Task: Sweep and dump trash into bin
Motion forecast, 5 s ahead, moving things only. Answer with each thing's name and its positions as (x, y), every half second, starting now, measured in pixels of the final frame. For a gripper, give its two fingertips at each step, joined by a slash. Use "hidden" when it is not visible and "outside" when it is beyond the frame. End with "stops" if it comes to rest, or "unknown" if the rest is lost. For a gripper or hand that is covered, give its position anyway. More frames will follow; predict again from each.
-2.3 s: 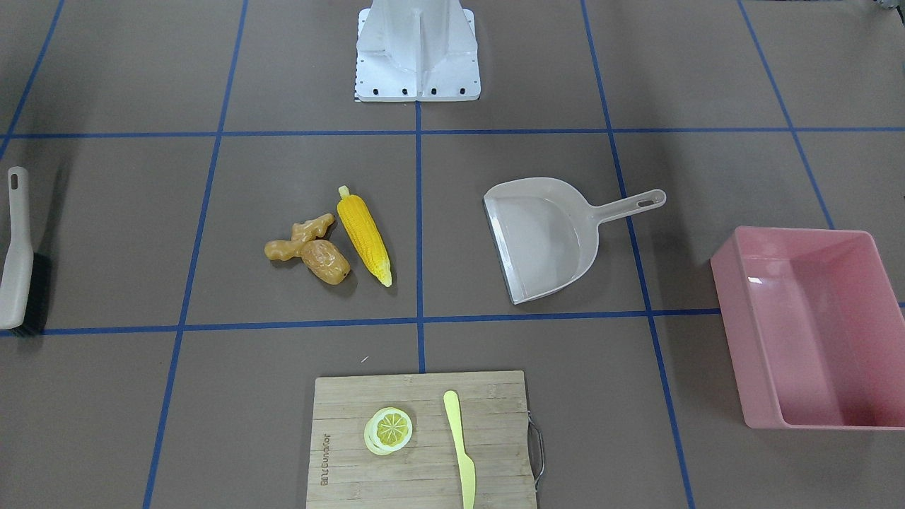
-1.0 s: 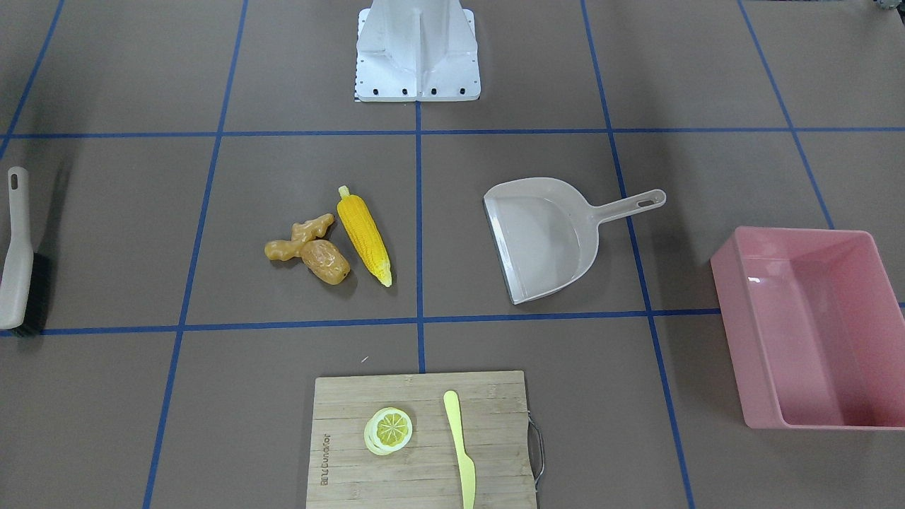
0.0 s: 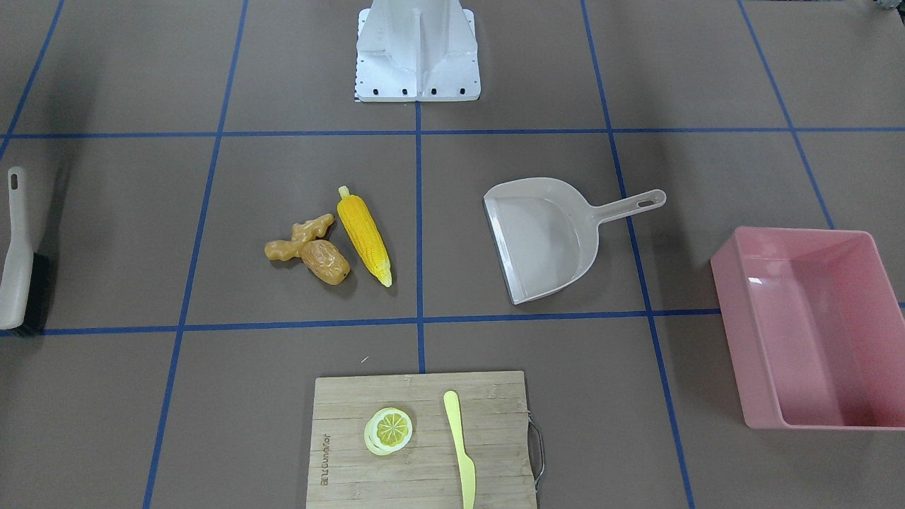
robot's left gripper: outside outside outside (897, 229)/(825, 204) (761, 224)/(711, 181) (675, 218)/(650, 172) (646, 226)/(629, 181) (634, 222)/(621, 177) (645, 219)/(627, 177) (648, 224)/(630, 183) (638, 228)/(621, 187)
robot's right gripper: outside outside (9, 171)/outside (28, 185)/outside (37, 185)/outside (42, 185)/outside (49, 195)/(12, 198) (48, 197)/(19, 199) (46, 196)/(17, 198) (42, 195)/(16, 197) (38, 195)/(21, 196)

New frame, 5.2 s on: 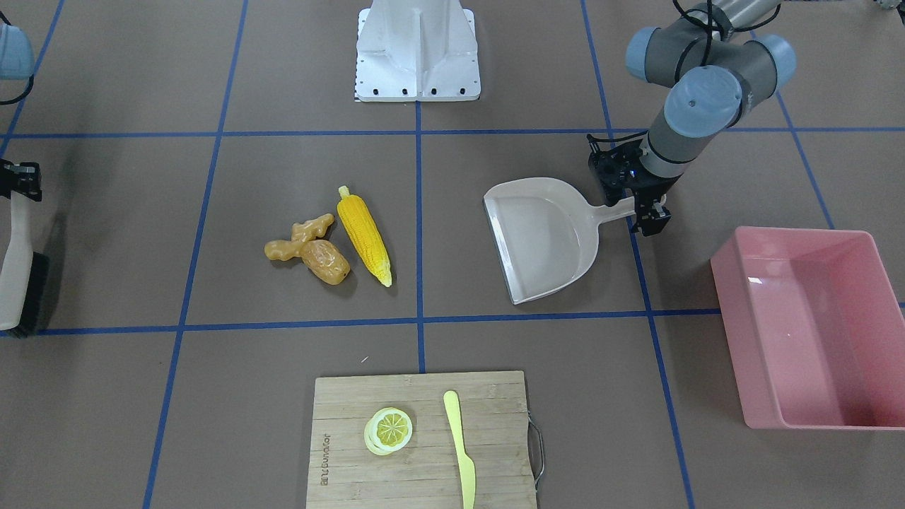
white hand brush: (20, 264) (22, 265) (24, 265) (25, 267) (22, 270) (17, 272) (9, 274) (42, 252) (76, 230) (78, 209) (132, 209)
white dustpan: (550, 236) (551, 236) (551, 235) (554, 232) (561, 222) (553, 218) (518, 222) (492, 227) (465, 232) (456, 232) (451, 228)
robot's left gripper: (634, 232)/(617, 191) (628, 238)/(612, 198) (619, 235)/(610, 212) (618, 230)/(613, 216) (628, 213)/(622, 199) (635, 215)/(629, 200) (596, 215)/(591, 200) (551, 214)/(547, 199) (534, 228)/(531, 214) (528, 230)/(524, 215) (518, 224)/(515, 210)
robot's right gripper: (40, 194)/(23, 196) (39, 196)/(22, 197) (45, 191)/(29, 193) (50, 198)/(33, 201) (47, 202)/(31, 207) (36, 203)/(20, 207) (32, 202)/(16, 205) (47, 196)/(32, 202) (73, 161)/(62, 171) (81, 130)/(72, 140) (112, 123)/(103, 130)

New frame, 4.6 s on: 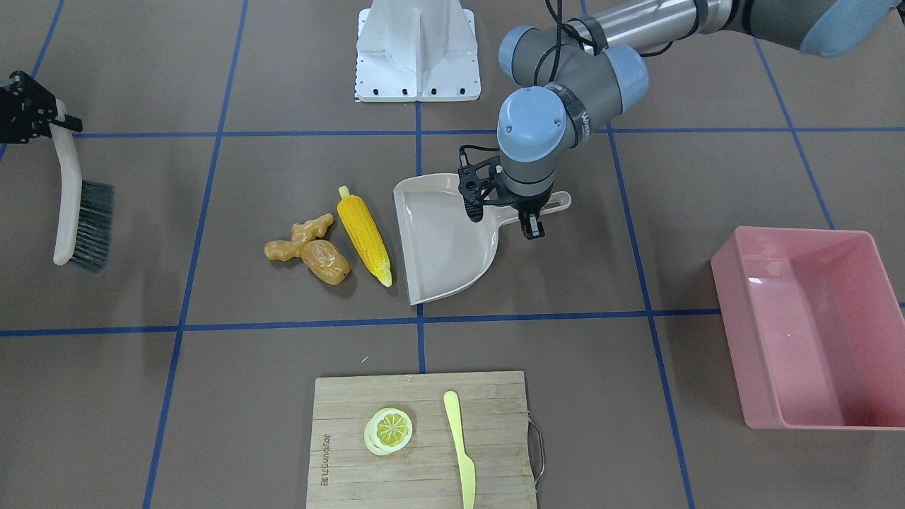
white hand brush: (78, 204) (149, 211) (217, 219) (250, 232) (283, 245) (301, 242) (319, 245) (337, 245) (354, 244) (372, 242) (336, 235)
white dustpan: (454, 232) (449, 227) (445, 222) (441, 225) (437, 227) stops
yellow corn cob: (365, 236) (365, 236) (365, 236) (366, 236) (366, 236) (370, 233) (374, 230) (384, 224) (397, 217) (410, 211) (412, 209)
ginger root: (298, 239) (298, 239) (299, 238) (305, 233) (311, 227) (324, 220) (330, 221) (336, 220) (342, 218) (349, 215) (356, 215)
brown potato: (325, 262) (325, 262) (326, 262) (332, 262) (337, 262) (343, 264) (356, 267) (375, 265) (396, 261) (416, 258) (421, 257)
robot's left gripper: (526, 229)/(522, 215) (517, 223)/(514, 209) (515, 222)/(512, 207) (513, 219)/(510, 204) (510, 219)/(506, 205) stops
robot's right gripper: (83, 126)/(74, 135) (130, 126)/(120, 133) (215, 137)/(204, 143) (240, 157)/(230, 163) (278, 171)/(268, 177) (302, 169)/(293, 175) (313, 168)/(303, 174) (344, 168)/(334, 173) (375, 162)/(364, 167) (381, 159)/(370, 164) (345, 157)/(333, 162)

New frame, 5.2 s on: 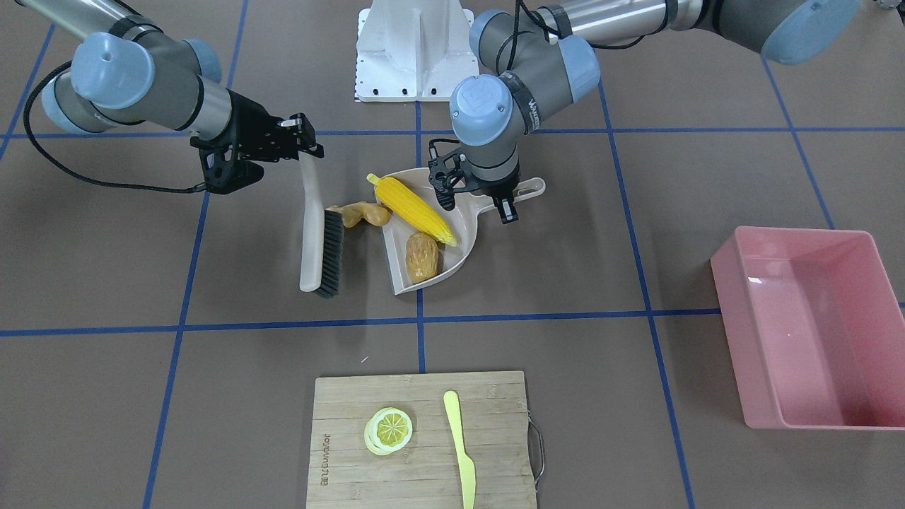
white hand brush: (318, 232) (314, 203) (310, 174) (319, 163) (338, 165) (355, 168) (370, 172) (374, 175) (368, 178) (361, 180) (316, 204)
ginger root: (358, 215) (356, 214) (354, 214) (360, 216) (371, 222) (384, 225) (400, 227) stops
robot's right gripper: (325, 152)/(314, 156) (301, 121)/(290, 123) (324, 98)/(313, 97) (345, 88)/(334, 86) (369, 95)/(358, 93) (387, 101)/(376, 99) (404, 102)/(393, 101) (417, 103)/(406, 101) (416, 106)/(404, 105) (402, 106)/(390, 104) (368, 120)/(356, 118)

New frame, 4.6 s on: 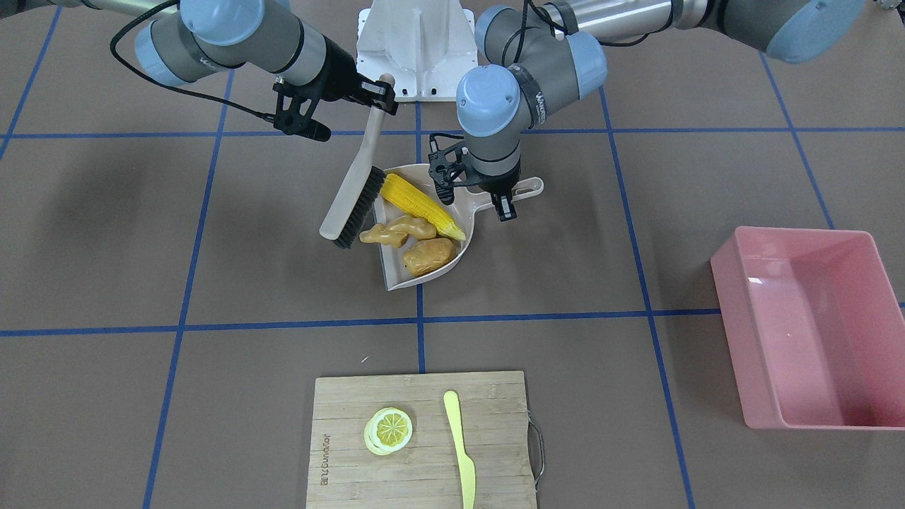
white hand brush: (359, 181) (303, 211) (246, 238) (184, 246) (123, 254) (76, 259) (45, 261) (9, 263) stops
white dustpan: (430, 222) (438, 221) (459, 222) (603, 247) (747, 271) (861, 272) (904, 239) (904, 230) (904, 250) (904, 270) (897, 275)
yellow corn cob: (421, 205) (426, 203) (442, 203) (574, 226) (705, 249) (826, 251) (901, 227) (903, 228) (894, 237) (884, 246) (871, 246)
ginger root: (399, 230) (402, 226) (420, 225) (572, 253) (723, 282) (848, 288) (904, 266) hidden hidden hidden (876, 282)
brown potato: (428, 256) (436, 254) (458, 255) (621, 270) (783, 285) (884, 294) hidden hidden hidden hidden hidden
robot's left gripper: (502, 216)/(498, 202) (499, 220)/(496, 206) (525, 224)/(521, 210) (612, 230)/(601, 216) (755, 235)/(735, 223) (899, 214)/(876, 203) outside outside outside outside outside
robot's right gripper: (397, 107)/(385, 105) (354, 126)/(341, 124) (280, 154)/(268, 155) (203, 180)/(190, 183) (141, 181)/(128, 185) (103, 180)/(89, 184) (61, 181)/(45, 184) (14, 181)/outside (6, 176)/outside (13, 182)/outside (22, 185)/(5, 184)

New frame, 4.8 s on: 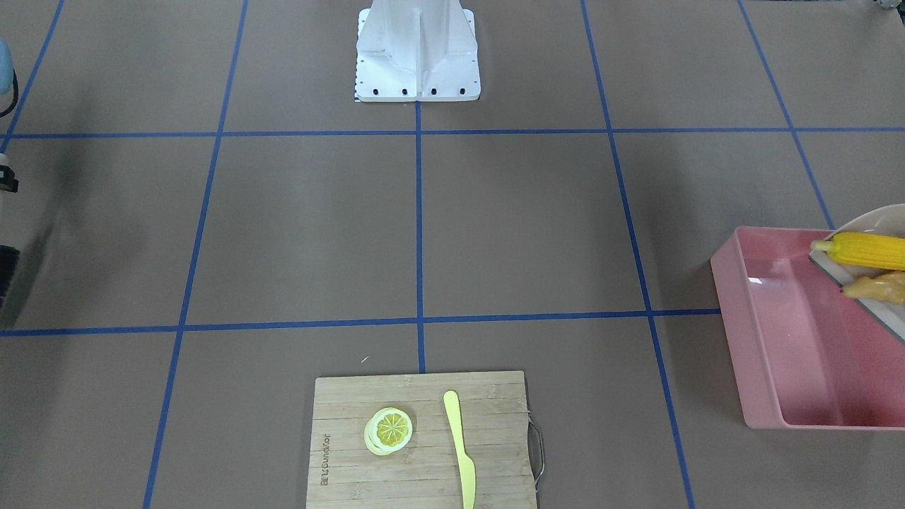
white hand brush: (0, 263) (8, 260) (16, 256) (24, 251) (31, 247) stops
white dustpan: (904, 280) (888, 270) (877, 263) (877, 262) (880, 259) (895, 245) (901, 208) (903, 196) (904, 192) hidden hidden
yellow corn cob: (880, 250) (861, 241) (848, 246) (845, 278) (834, 305) (793, 308) (787, 308) stops
ginger root: (888, 288) (864, 275) (834, 279) (795, 311) (763, 332) (757, 310) stops
brown potato: hidden hidden (902, 295) (893, 309) (887, 317) (895, 303) (874, 274) (847, 271) (821, 277) (810, 280) (810, 280)
robot's right gripper: (17, 184)/(0, 183) (30, 185)/(14, 184) (39, 184)/(22, 183) (42, 184)/(21, 183) (56, 184)/outside (58, 193)/outside outside outside outside outside outside

